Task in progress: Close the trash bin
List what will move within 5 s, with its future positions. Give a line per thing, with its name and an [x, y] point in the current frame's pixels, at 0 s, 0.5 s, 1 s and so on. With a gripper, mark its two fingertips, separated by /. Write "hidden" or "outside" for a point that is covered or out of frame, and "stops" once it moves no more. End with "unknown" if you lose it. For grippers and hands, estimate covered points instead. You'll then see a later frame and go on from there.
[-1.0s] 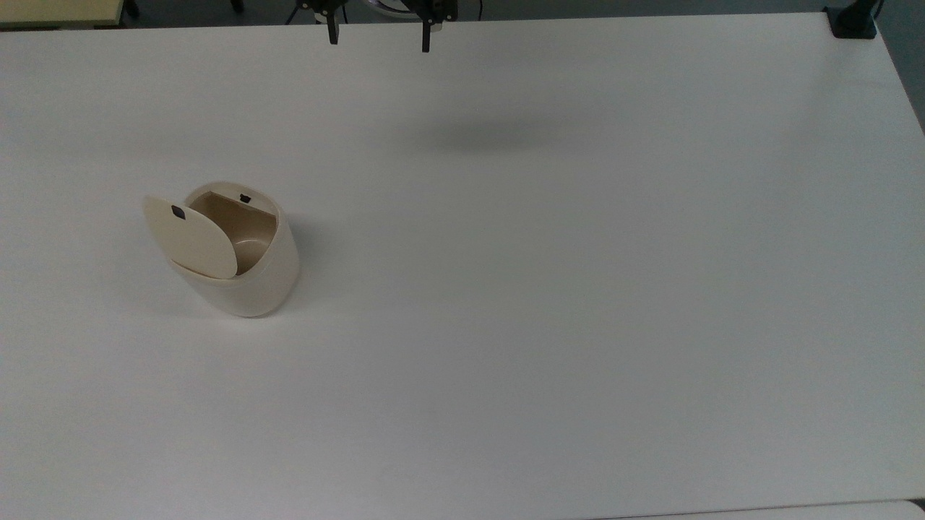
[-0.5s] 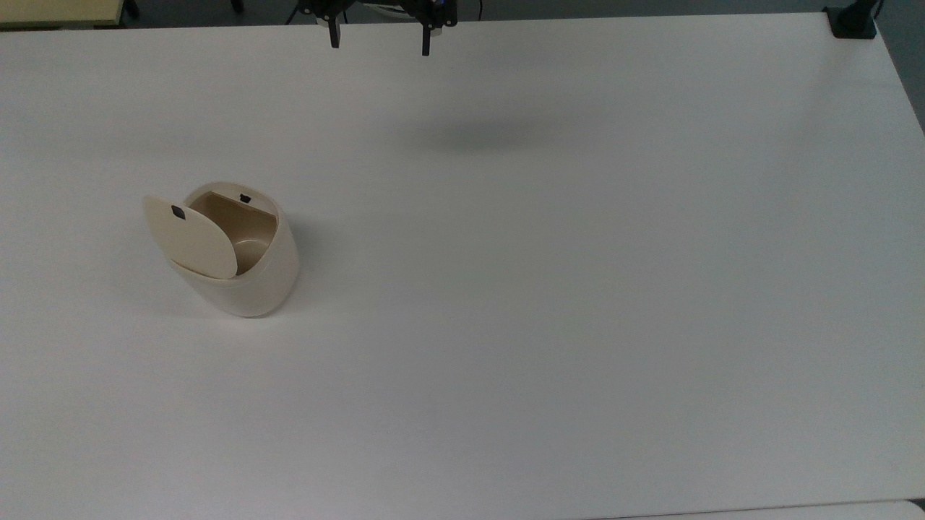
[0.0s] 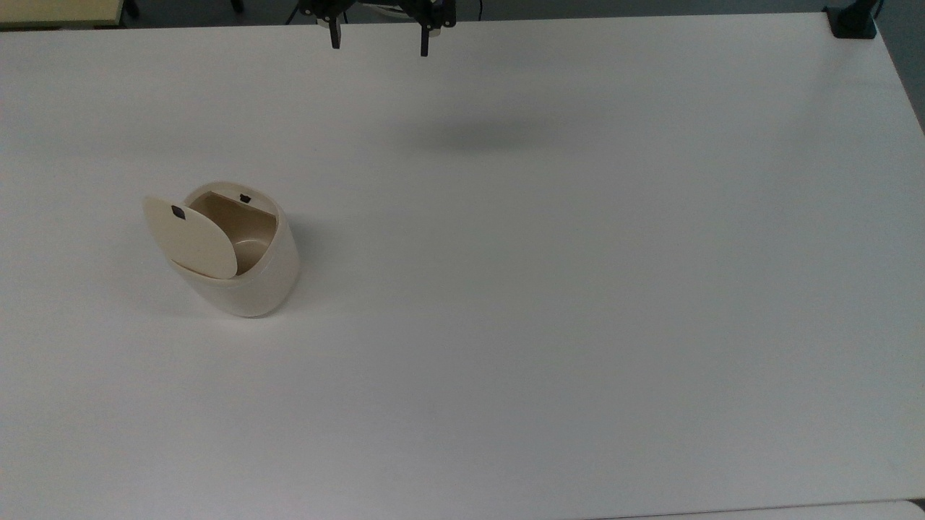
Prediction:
beige trash bin lid: [191, 238] [191, 238] [191, 238] [191, 238] [191, 238] [191, 238] [199, 234] [212, 229] [219, 230] stops
gripper: [342, 46]/[422, 53] [375, 53]/[391, 55] [363, 64]/[365, 64] [233, 142]/[235, 142] [126, 197]/[127, 198] [126, 230]/[127, 231] [172, 215]/[173, 215] [201, 204]/[202, 205] [238, 222]/[240, 223] [235, 222]/[236, 223] [257, 197]/[259, 198]

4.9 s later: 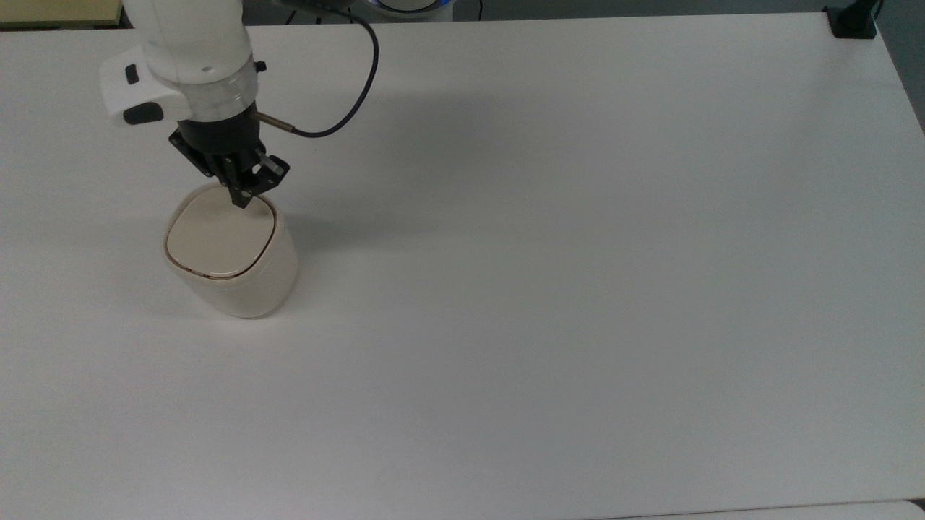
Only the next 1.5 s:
gripper: [244, 203]/[246, 204] [347, 150]/[351, 151] [368, 85]/[384, 88] [350, 54]/[429, 67]

